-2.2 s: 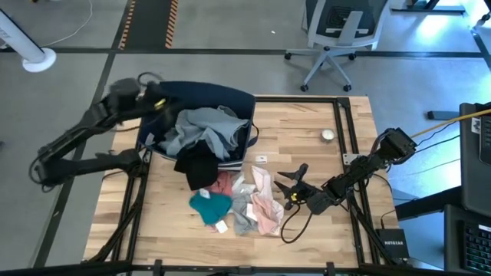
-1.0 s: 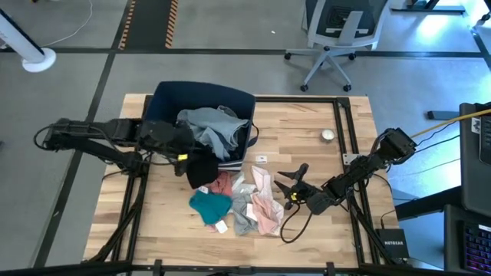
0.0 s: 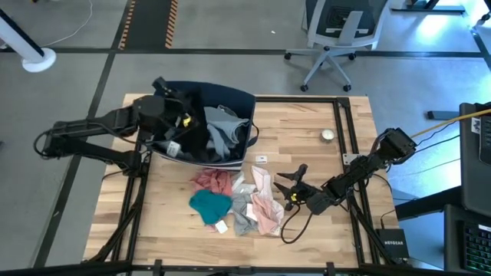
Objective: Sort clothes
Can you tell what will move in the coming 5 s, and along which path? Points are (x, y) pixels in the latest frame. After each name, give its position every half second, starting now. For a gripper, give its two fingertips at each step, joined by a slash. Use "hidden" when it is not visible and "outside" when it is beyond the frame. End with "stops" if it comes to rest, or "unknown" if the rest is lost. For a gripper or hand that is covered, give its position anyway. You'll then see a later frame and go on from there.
robot's left gripper: (193, 87)/(195, 89) (186, 90)/(193, 101) (174, 103)/(180, 114) (194, 132)/(194, 144) (205, 171)/(202, 183) (197, 178)/(196, 190) (197, 195)/(197, 206) (203, 207)/(203, 218) (211, 200)/(210, 210) (214, 209)/(214, 215) (214, 213)/(214, 213)
robot's right gripper: (274, 183)/(277, 174) (274, 182)/(277, 174) (274, 183)/(277, 174) (275, 182)/(278, 173) (277, 176)/(281, 168) (273, 166)/(277, 158) (274, 185)/(276, 177) (274, 191)/(276, 182) (270, 196)/(272, 187) stops

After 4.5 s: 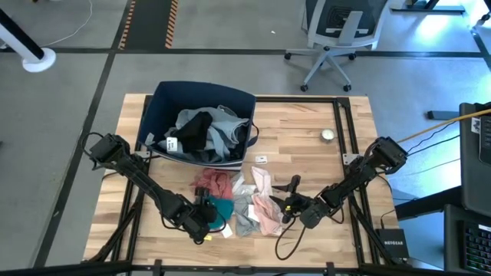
teal garment: (215, 212) (216, 213) (219, 203) (218, 176) (213, 154) (210, 139) (206, 124) stops
robot's left gripper: (214, 209)/(214, 215) (214, 213)/(214, 213) (217, 203)/(217, 204) (212, 175)/(212, 176) (204, 134)/(205, 135) (197, 114)/(198, 114) (201, 122)/(206, 128) (203, 134)/(206, 142) (207, 189)/(206, 198) (204, 198)/(204, 206) (210, 196)/(210, 204)

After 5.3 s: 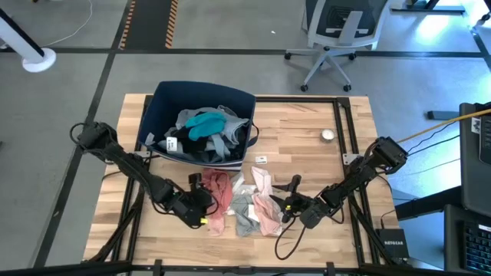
coral pink garment: (213, 191) (216, 190) (219, 189) (222, 188) (222, 140) (180, 107) (173, 113) stops
robot's left gripper: (214, 192)/(215, 203) (222, 188)/(223, 198) (225, 196)/(225, 197) (233, 184)/(233, 184) (197, 102)/(197, 103) (161, 83)/(161, 84) (161, 84)/(170, 91) (198, 148)/(198, 160) (216, 194)/(215, 205) (217, 209)/(216, 219) (218, 215)/(217, 224)

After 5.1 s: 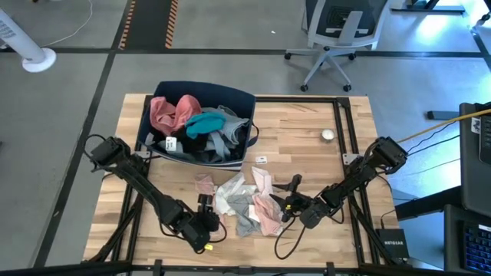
light pink sock: (210, 205) (210, 205) (209, 203) (208, 205) (219, 193) (216, 160) (197, 120) (202, 114) (205, 107) stops
robot's left gripper: (218, 217)/(217, 225) (215, 217)/(214, 225) (213, 214)/(213, 219) (214, 221)/(214, 221) (218, 202)/(218, 202) (193, 122)/(193, 123) (183, 110)/(186, 114) (181, 122)/(185, 133) (198, 157)/(200, 170) (194, 163)/(196, 176) (193, 168)/(194, 180)
robot's right gripper: (270, 194)/(273, 185) (270, 194)/(273, 185) (270, 194)/(273, 185) (270, 194)/(273, 185) (270, 194)/(273, 185) (270, 194)/(273, 185) (270, 194)/(273, 185) (270, 195)/(272, 186) (263, 213)/(262, 203) (264, 224)/(260, 213) (270, 223)/(268, 212)

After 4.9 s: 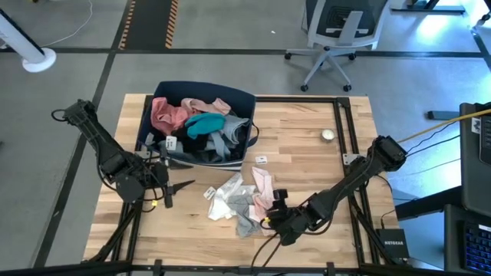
light pink sock: (266, 214) (266, 214) (260, 211) (253, 209) (236, 189) (214, 141) (224, 113) (231, 108) (234, 110) (236, 114) (239, 117)
robot's right gripper: (269, 223)/(268, 212) (267, 225)/(266, 214) (266, 223)/(265, 216) (260, 212)/(260, 212) (233, 179)/(233, 179) (213, 122)/(213, 122) (233, 88)/(233, 87) (240, 86)/(240, 86) (241, 96)/(243, 90) (239, 131)/(238, 121) (263, 195)/(258, 186)

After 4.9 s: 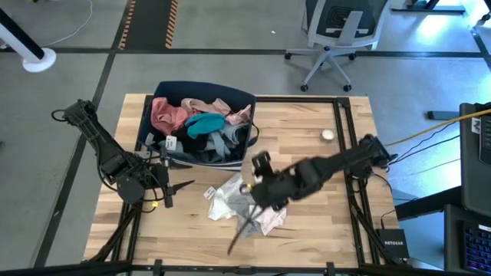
pinkish white garment: (267, 202) (267, 202) (267, 202) (263, 200) (263, 199) (259, 198) (243, 187) (233, 143) (230, 126) (230, 129) (231, 132)
robot's right gripper: (257, 182)/(252, 173) (267, 216)/(261, 208) (273, 218)/(267, 211) (278, 210)/(272, 203) (277, 207)/(277, 206) (272, 198)/(271, 198) (250, 180)/(250, 180) (244, 134)/(244, 132) (244, 113)/(244, 112) (243, 125)/(243, 122) (248, 134)/(247, 121)

